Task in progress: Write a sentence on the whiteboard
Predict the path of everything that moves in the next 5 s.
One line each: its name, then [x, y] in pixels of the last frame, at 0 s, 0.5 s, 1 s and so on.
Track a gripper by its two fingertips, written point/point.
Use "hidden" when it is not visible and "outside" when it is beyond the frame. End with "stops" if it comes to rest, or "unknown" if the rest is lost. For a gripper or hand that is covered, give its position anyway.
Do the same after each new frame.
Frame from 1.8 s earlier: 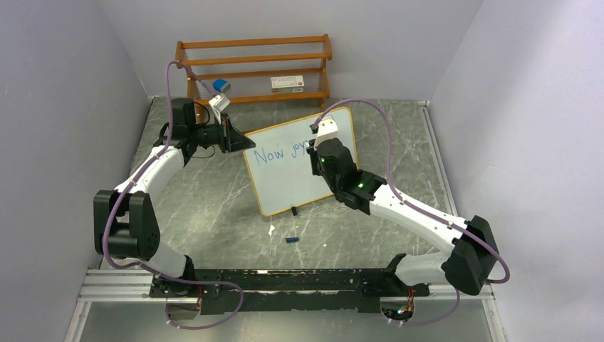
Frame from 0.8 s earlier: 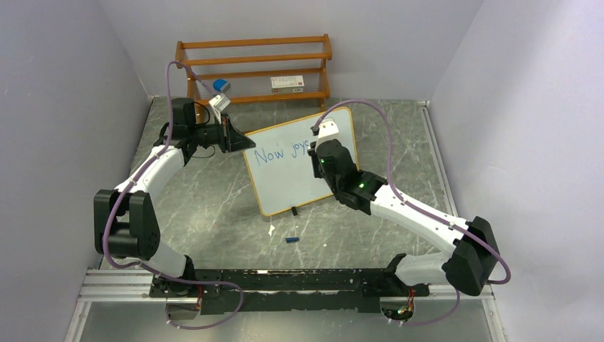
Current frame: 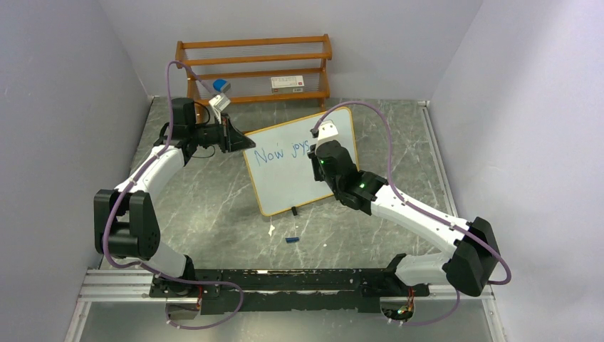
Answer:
white marker pen: [315, 154] [317, 153] [321, 152] [324, 150] stops
robot's right gripper: [315, 159]/[317, 159] [315, 157]/[317, 157] [321, 155]/[324, 154] [324, 153]/[326, 152] [322, 153]/[324, 153] [322, 151]/[325, 151] stops

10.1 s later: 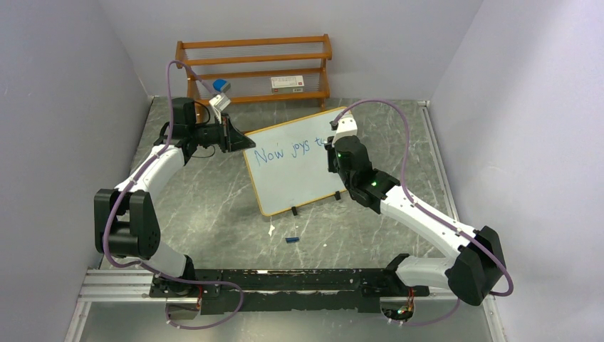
white marker pen: [330, 146] [330, 146] [328, 146] [330, 147] [317, 163] [304, 183] [295, 192] [290, 193] [286, 192] stops
robot's right gripper: [330, 150]/[333, 149] [330, 150]/[332, 149] [328, 148]/[330, 148] [328, 149]/[331, 148] [317, 166]/[319, 165] [305, 186]/[308, 185] [297, 194]/[299, 193] [291, 193]/[293, 192] stops

